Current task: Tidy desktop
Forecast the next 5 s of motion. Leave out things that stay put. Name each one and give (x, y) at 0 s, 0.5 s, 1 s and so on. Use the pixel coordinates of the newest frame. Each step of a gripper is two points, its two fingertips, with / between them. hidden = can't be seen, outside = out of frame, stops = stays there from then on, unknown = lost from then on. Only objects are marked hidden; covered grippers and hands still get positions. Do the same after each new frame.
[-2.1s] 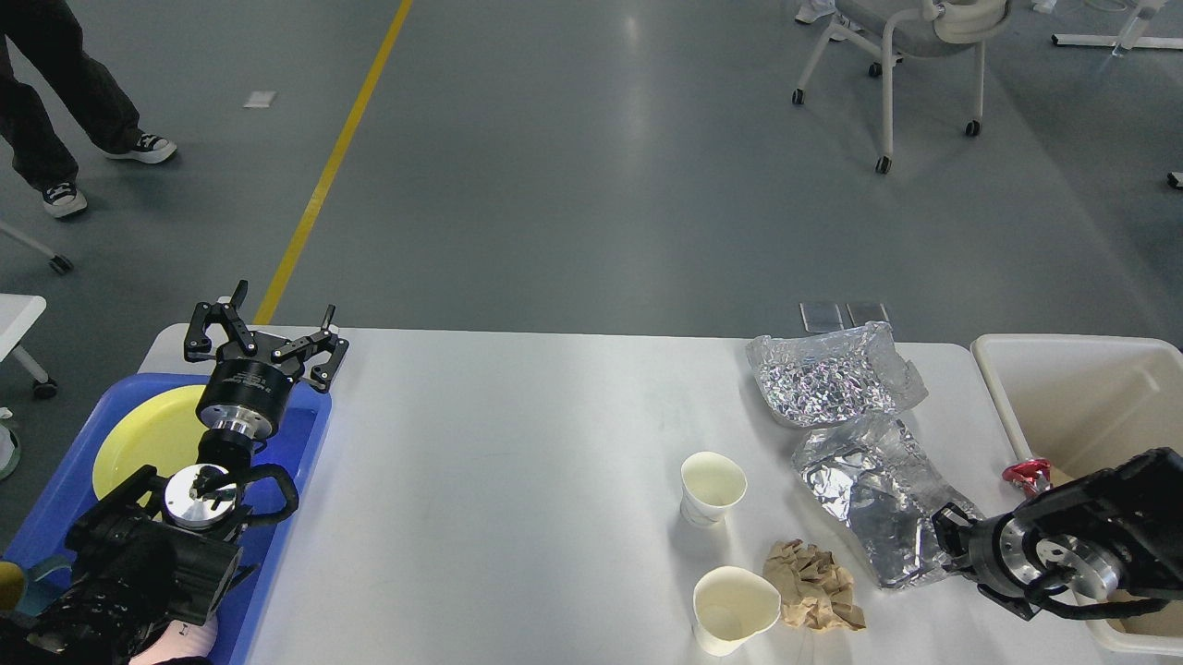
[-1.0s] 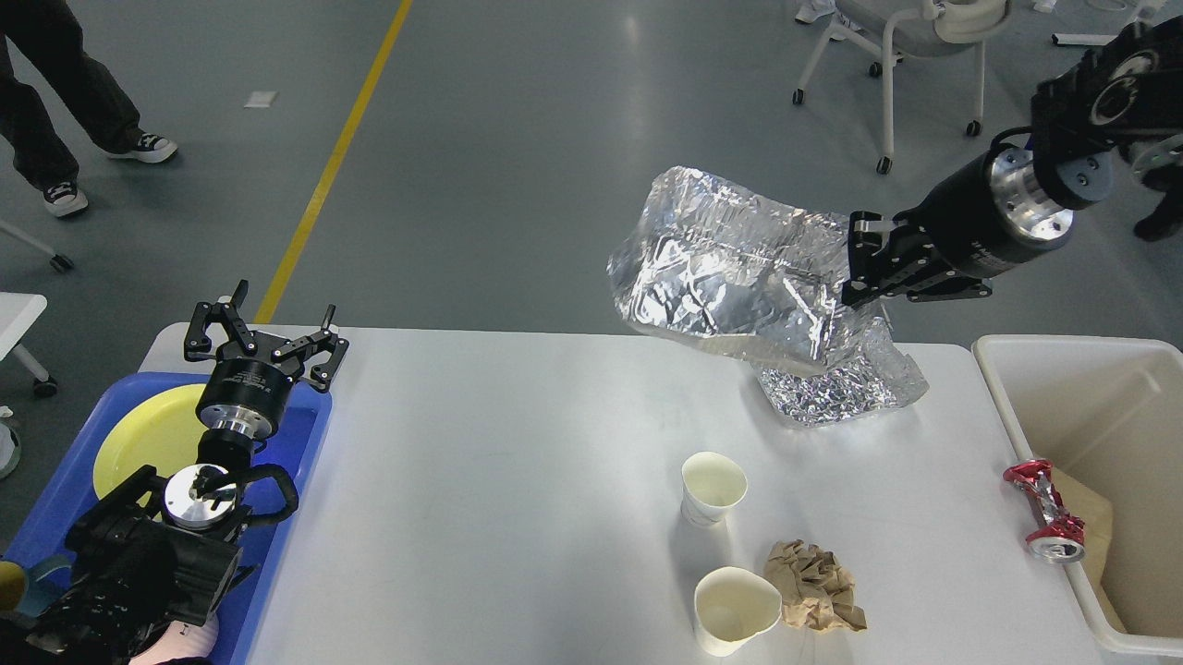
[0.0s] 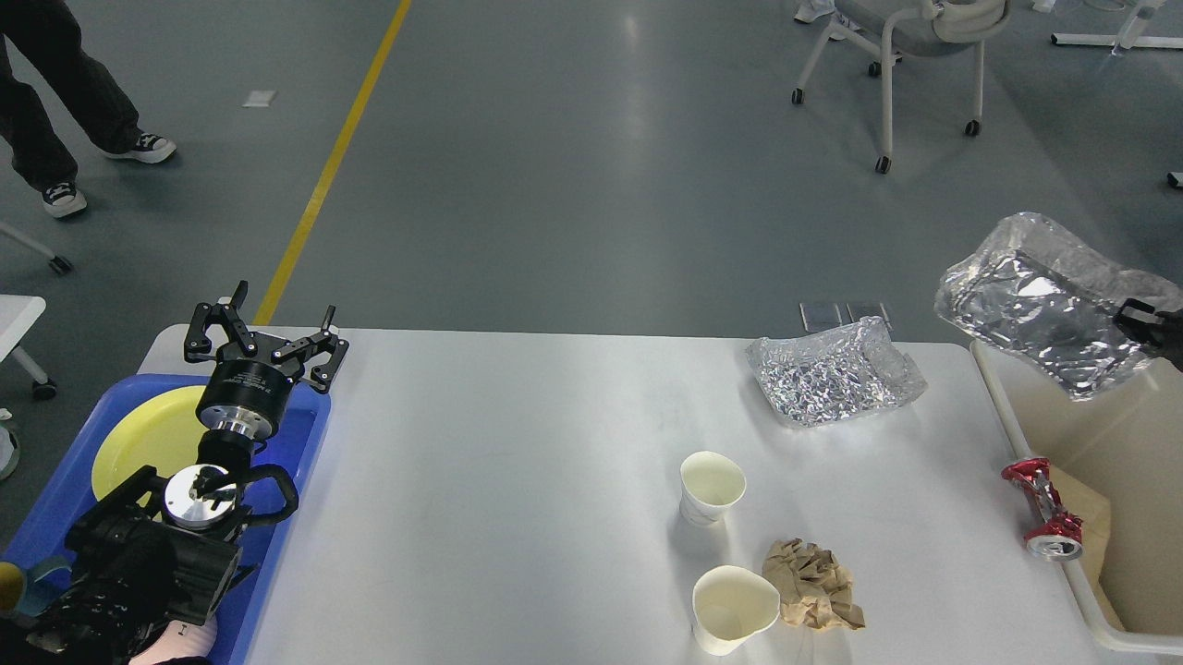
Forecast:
large aluminum foil tray: (1055, 305) (1098, 375) (1107, 456) (1087, 549) (1087, 549) (1087, 549) (1087, 549) hidden hidden hidden hidden
robot's right gripper: (1139, 341)/(1139, 341) outside outside (1171, 373)/outside (1043, 197)/(1095, 253) (865, 281)/(929, 326) (847, 426)/(926, 452) (926, 441)/(1007, 466) (1016, 484)/(1098, 513) (1024, 514)/(1101, 547) (1043, 533)/(1043, 533)

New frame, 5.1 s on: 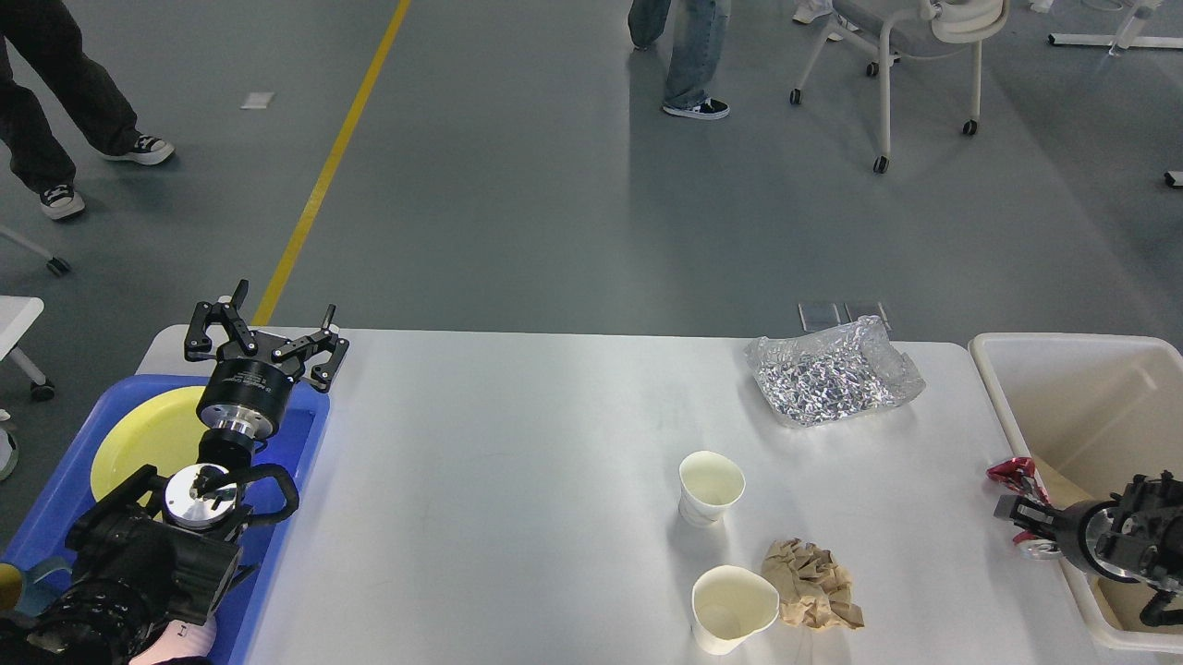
crushed red can: (1028, 506) (1078, 480) (989, 353) (981, 319) (1020, 333) (1069, 364) (1133, 416) hidden hidden hidden hidden
robot's right gripper: (1041, 531)/(1041, 531) (1056, 498)/(1056, 498) (985, 381)/(985, 381) (791, 337)/(791, 337) (896, 335)/(896, 335) (1094, 378)/(1094, 378) (1079, 419)/(1155, 458) (1085, 424)/(1162, 464) (1068, 390)/(1142, 428) (976, 233)/(1041, 270) (825, 259)/(896, 282)

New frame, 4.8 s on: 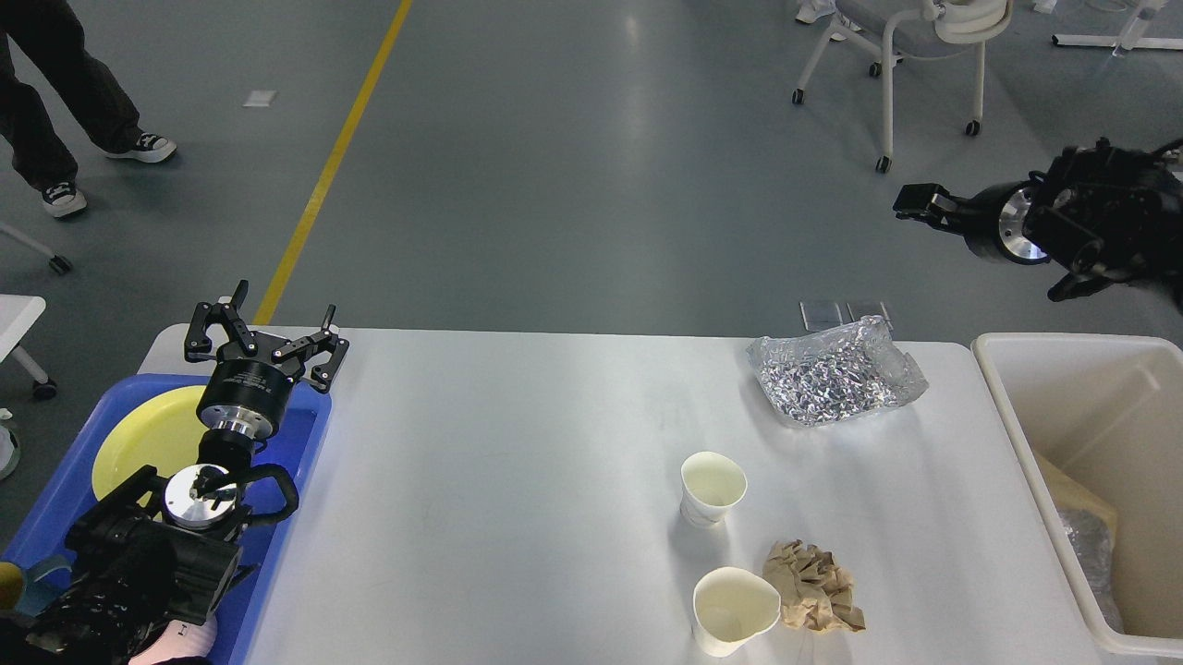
crinkled silver foil bag: (837, 375) (837, 375) (837, 375) (837, 375) (837, 375) (837, 375) (837, 375) (831, 369) (827, 361) (839, 301) (762, 276)
robot's right gripper: (884, 220)/(954, 247) (743, 323)/(823, 334) (744, 359)/(823, 369) (820, 323)/(880, 358) (848, 368)/(891, 420) (833, 373)/(858, 431) (840, 394)/(852, 424) (835, 409)/(835, 409) (838, 409)/(838, 409) (854, 348)/(854, 348) (814, 293)/(814, 293)

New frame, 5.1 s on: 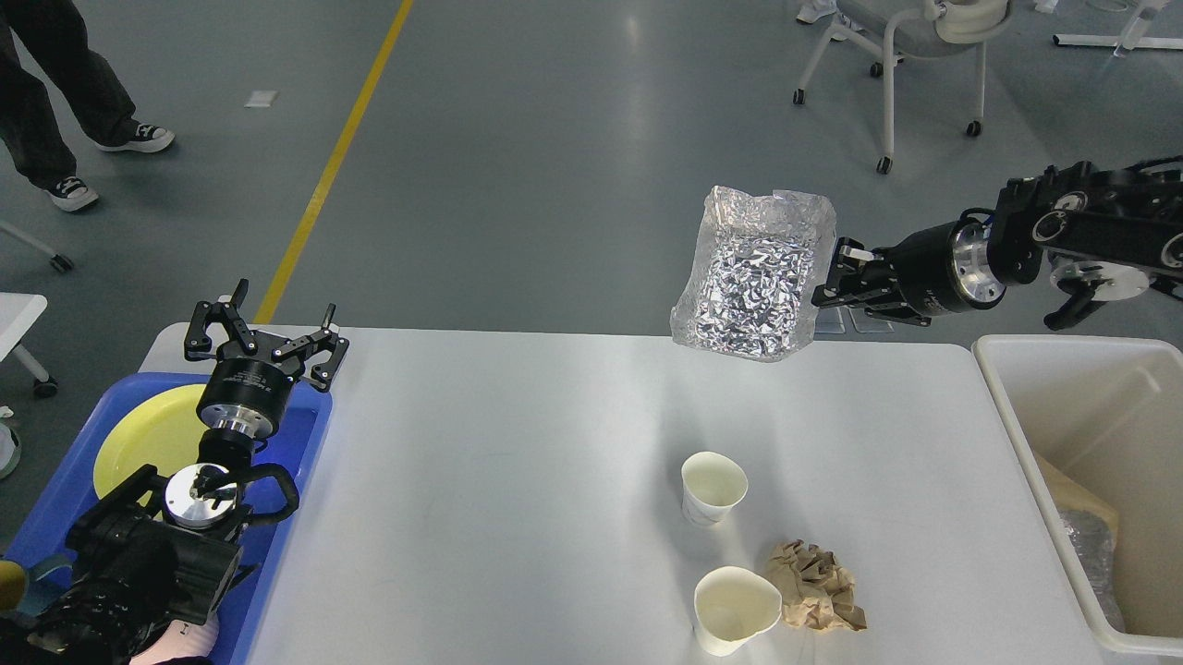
large aluminum foil tray: (1087, 549) (1087, 549) (1087, 549) (1087, 549) (1087, 549) (1089, 556) (1092, 566) stops
crinkled silver foil bag: (752, 273) (748, 330) (917, 330) (1083, 326) (1131, 400) (1118, 445) (1100, 496) (1089, 526) stops
robot's right gripper: (813, 298)/(813, 298) (795, 349)/(795, 349) (980, 353)/(980, 353) (1146, 367)/(1146, 367) outside (1155, 432)/outside (1142, 433)/outside (1078, 315)/(1122, 375) (930, 227)/(988, 269) (766, 385)/(841, 409) (798, 456)/(877, 484)

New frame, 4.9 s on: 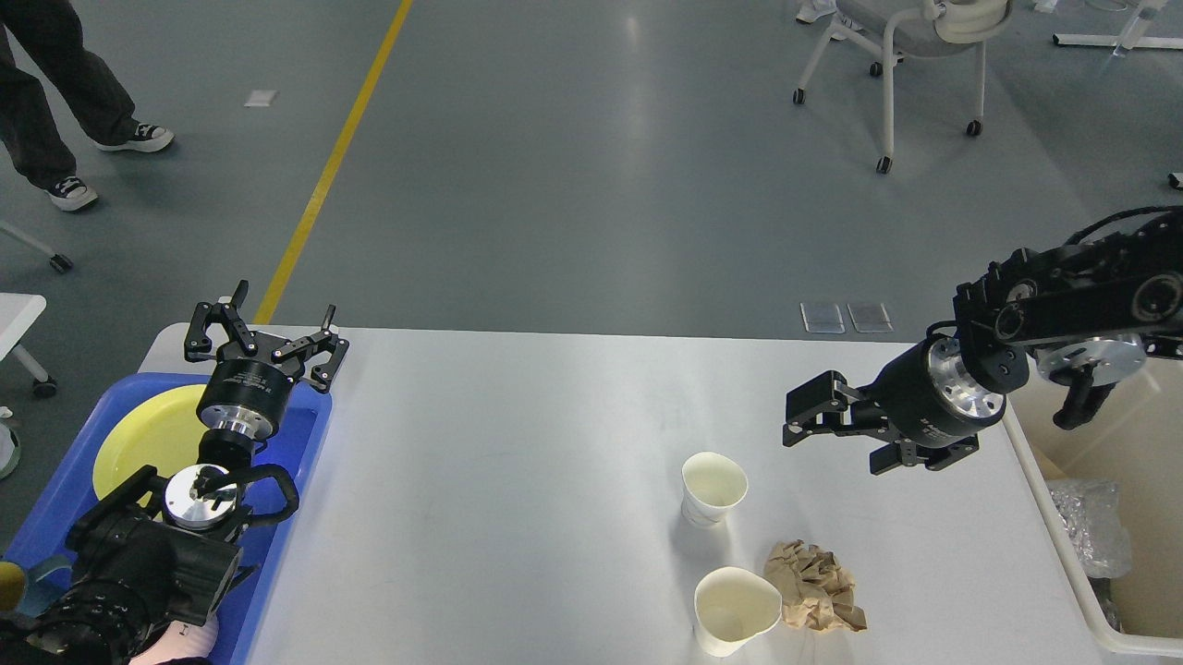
crumpled brown paper: (811, 586) (811, 586) (809, 583) (807, 579) (836, 515) (852, 372) (860, 302) (981, 320) (1102, 337) (1175, 391) (1177, 421)
robot's right gripper: (789, 446)/(869, 470) (820, 521)/(887, 569) (794, 569)/(851, 626) (805, 596)/(805, 596) (828, 557)/(828, 557) (879, 359)/(879, 359) (786, 302)/(786, 302) (859, 309)/(859, 309) (1120, 323)/(1120, 323) outside outside

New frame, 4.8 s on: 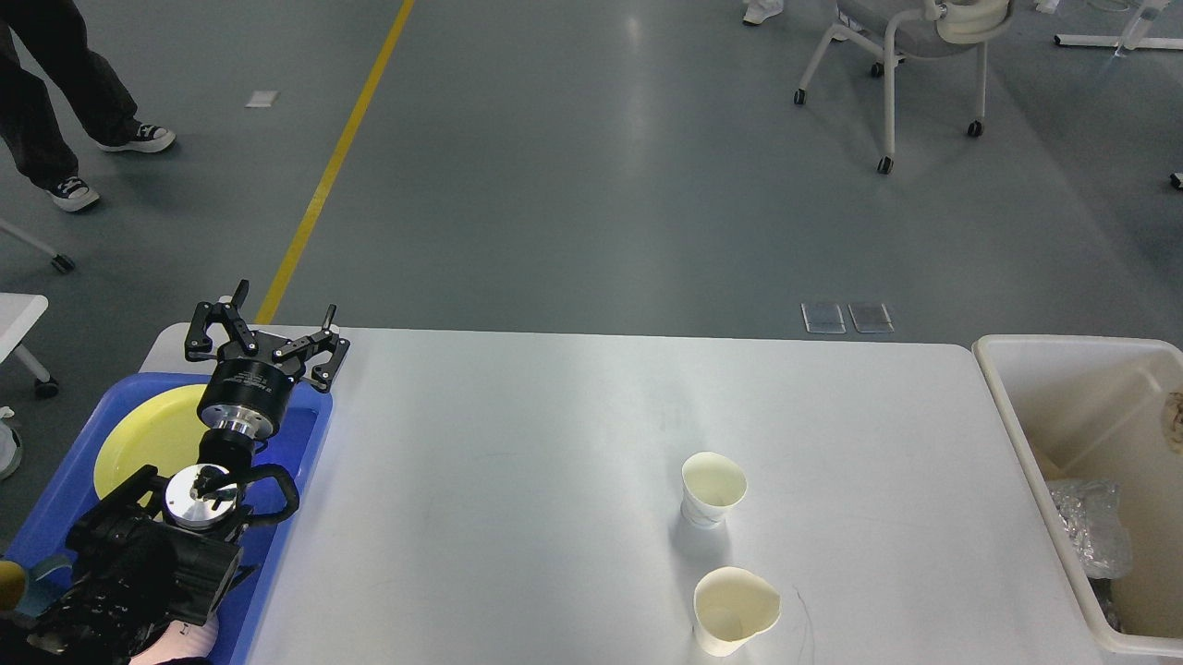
white paper cup: (712, 490) (712, 490) (712, 490) (712, 490) (712, 490) (712, 490) (712, 490) (717, 477) (748, 406) (757, 314) (881, 332)
robot's right gripper: outside outside (1002, 173)/(1055, 222) (826, 251)/(890, 285) (728, 430)/(804, 446) (750, 456)/(820, 478) (721, 490)/(760, 506) (729, 486)/(729, 486) (742, 471)/(742, 471) (778, 323)/(778, 323) (810, 336)/(810, 336)

